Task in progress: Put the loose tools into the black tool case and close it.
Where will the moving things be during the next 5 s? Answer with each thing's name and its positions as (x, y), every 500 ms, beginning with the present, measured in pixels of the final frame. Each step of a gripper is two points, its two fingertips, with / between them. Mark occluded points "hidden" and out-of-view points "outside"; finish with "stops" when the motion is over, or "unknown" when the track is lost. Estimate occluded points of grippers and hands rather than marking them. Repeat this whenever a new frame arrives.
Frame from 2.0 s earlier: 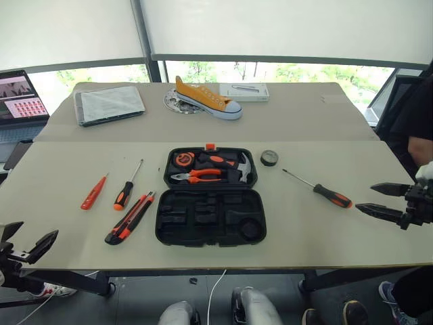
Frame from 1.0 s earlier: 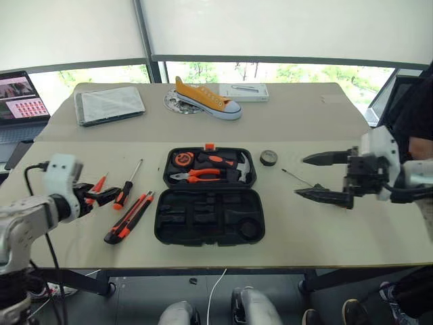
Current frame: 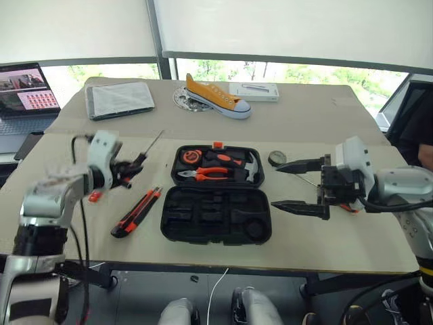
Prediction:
short orange and black screwdriver: (139, 160) (202, 195) (200, 195) (202, 194) (205, 194) (206, 194) (205, 194) (205, 195) (204, 195) stops
long orange and black screwdriver: (330, 194) (326, 193) (332, 194) (333, 195) (333, 195) (334, 195) (334, 195) (334, 195) (333, 195) (329, 193) (294, 195)
left gripper: (134, 163)/(143, 167) (189, 192)/(189, 200) (190, 192)/(190, 200) (195, 192)/(195, 199) (202, 193)/(201, 198) (203, 193)/(203, 197) (203, 193)/(202, 197) (202, 192)/(201, 196) (203, 166)/(204, 187) (208, 174)/(206, 206) (192, 184)/(191, 217)
right gripper: (275, 169)/(271, 203) (281, 183)/(273, 215) (283, 184)/(273, 215) (282, 184)/(272, 215) (282, 185)/(271, 216) (283, 187)/(272, 218) (285, 187)/(274, 217) (287, 187)/(276, 216) (328, 188)/(311, 209) (341, 190)/(324, 205) (306, 193)/(298, 203)

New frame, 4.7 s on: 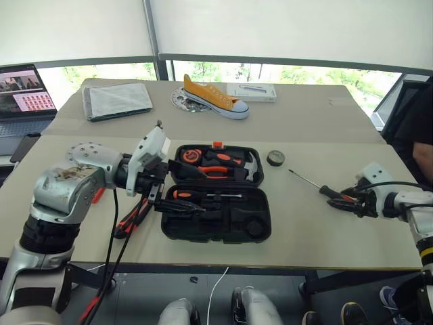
long orange and black screwdriver: (329, 193) (271, 196) (234, 200) (231, 202) stops
red voltage tester pen: (101, 189) hidden hidden hidden hidden hidden hidden (102, 186) (100, 187) (122, 195) (164, 204)
left gripper: (208, 177)/(206, 210) (182, 189)/(181, 222) (168, 195)/(167, 229) (171, 193)/(170, 227) (171, 190)/(173, 225) (170, 188)/(173, 221) (147, 195)/(155, 223) (79, 206)/(103, 220) (76, 200)/(96, 205) (117, 196)/(126, 201) (154, 201)/(158, 209)
right gripper: (340, 192)/(327, 202) (283, 193)/(279, 204) (243, 194)/(242, 205) (238, 195)/(235, 206) (231, 196)/(228, 205) (224, 198)/(224, 203) (227, 184)/(226, 193) (234, 170)/(233, 196) (236, 172)/(234, 207) (240, 177)/(236, 213) (247, 184)/(242, 220)

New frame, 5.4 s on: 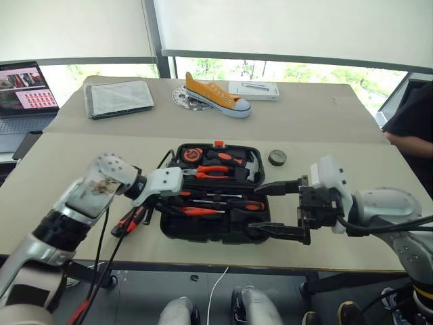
left gripper: (184, 204)/(184, 215) (187, 202)/(187, 213) (190, 199)/(189, 213) (191, 192)/(189, 209) (193, 198)/(191, 202) (197, 201)/(194, 205) (203, 197)/(196, 203) (196, 208)/(192, 213) (167, 210)/(170, 217) (89, 235)/(116, 248) (116, 216)/(135, 230)
right gripper: (254, 190)/(248, 225) (252, 189)/(245, 225) (251, 188)/(243, 224) (251, 189)/(243, 225) (252, 192)/(245, 227) (251, 195)/(244, 228) (249, 196)/(242, 229) (248, 194)/(241, 227) (241, 192)/(237, 226) (231, 193)/(234, 228) (232, 199)/(234, 235)

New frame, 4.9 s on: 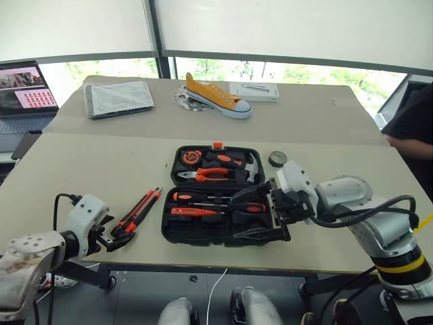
orange and black utility knife: (136, 213) (140, 204) (198, 205) (208, 232) (206, 230) stops
left gripper: (114, 217)/(135, 233) (126, 210)/(136, 219) (173, 199)/(175, 219) (186, 216)/(186, 240) (189, 204)/(187, 234) (189, 217)/(187, 223) (194, 220)/(192, 225) (201, 224)/(199, 229) (202, 228)/(200, 234) (192, 180)/(195, 205) (186, 179)/(190, 209)
right gripper: (230, 200)/(233, 236) (238, 196)/(237, 232) (255, 205)/(250, 242) (259, 204)/(252, 239) (257, 203)/(250, 238) (256, 200)/(249, 235) (256, 200)/(248, 234) (255, 201)/(248, 236) (254, 204)/(248, 238) (277, 165)/(267, 190) (275, 157)/(268, 177)

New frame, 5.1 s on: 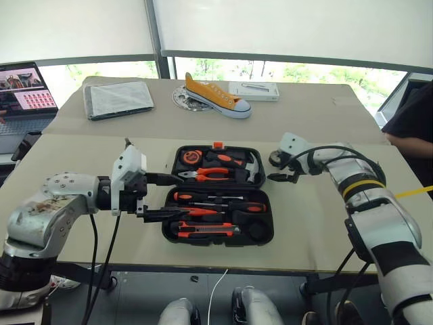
black tool case: (218, 196) (213, 196) (213, 196) (215, 196) (218, 196) (221, 196) (221, 196) (222, 196) (222, 197) (225, 200) (225, 206)
short orange and black screwdriver: (202, 196) (196, 196) (196, 196) (198, 196) (201, 196) (205, 196) (204, 196) (205, 196) (205, 197) (208, 200) (207, 205)
long orange and black screwdriver: (232, 206) (228, 205) (228, 205) (229, 205) (232, 205) (236, 206) (235, 205) (236, 206) (237, 207) (240, 210) (240, 215)
red voltage tester pen: (196, 212) (191, 211) (191, 211) (193, 211) (196, 210) (199, 210) (198, 210) (199, 210) (199, 211) (202, 216) (202, 221)
orange and black utility knife: (204, 230) (200, 230) (200, 230) (201, 229) (204, 228) (207, 228) (206, 228) (207, 229) (208, 230) (211, 234) (211, 240)
roll of black tape: (277, 158) (272, 157) (283, 157) (279, 179) (267, 217) (264, 226) (260, 229) (260, 230) (261, 230) (265, 234) (266, 239)
left gripper: (185, 181)/(189, 212) (183, 179)/(188, 212) (184, 181)/(189, 213) (195, 188)/(197, 222) (209, 196)/(208, 235) (210, 198)/(211, 237) (200, 192)/(197, 222) (163, 194)/(166, 207) (167, 202)/(166, 205) (168, 204)/(168, 209) (158, 209)/(160, 215)
right gripper: (274, 157)/(267, 177) (272, 156)/(265, 172) (282, 156)/(277, 165) (278, 183)/(274, 190) (268, 223)/(265, 233) (265, 226)/(263, 241) (266, 205)/(265, 234) (286, 186)/(283, 193) (281, 197)/(281, 200) (280, 204)/(280, 208) (289, 213)/(288, 216)

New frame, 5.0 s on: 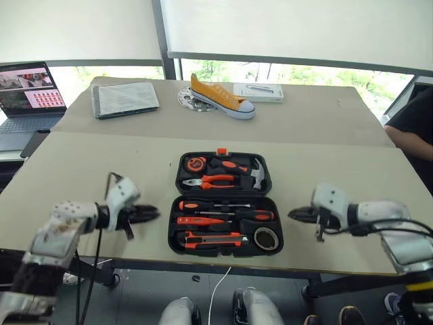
black tool case: (225, 206) (225, 206) (223, 203) (221, 190) (218, 177) (218, 193) (223, 200) (228, 200) (233, 200) (232, 202) (231, 204)
short orange and black screwdriver: (207, 205) (206, 206) (205, 204) (203, 193) (201, 182) (200, 181) hidden hidden hidden hidden hidden
long orange and black screwdriver: (240, 215) (240, 215) (238, 213) (234, 200) (231, 188) (229, 188) hidden hidden hidden hidden hidden
red voltage tester pen: (202, 221) (201, 222) (200, 220) (197, 206) (194, 192) (193, 191) hidden hidden hidden hidden hidden
orange and black utility knife: (211, 240) (211, 241) (210, 238) (206, 220) (202, 202) (200, 204) hidden hidden hidden hidden hidden
roll of black tape: (266, 239) (266, 239) (264, 236) (259, 217) (254, 199) (252, 205) hidden hidden hidden hidden hidden
left gripper: (158, 209)/(160, 215) (164, 179)/(168, 186) (179, 167)/(179, 172) (174, 163)/(174, 168) (168, 159)/(168, 163) (140, 173)/(150, 182) (143, 172)/(152, 180) (186, 170)/(186, 173) (211, 195)/(210, 199) (227, 203)/(225, 207) (224, 202)/(222, 207)
right gripper: (289, 213)/(288, 216) (279, 182)/(277, 188) (266, 167)/(266, 171) (267, 164)/(267, 168) (269, 162)/(269, 166) (290, 192)/(284, 201) (282, 225)/(279, 233) (266, 225)/(266, 228) (276, 216)/(275, 218) (267, 227)/(267, 230) (260, 227)/(260, 230)

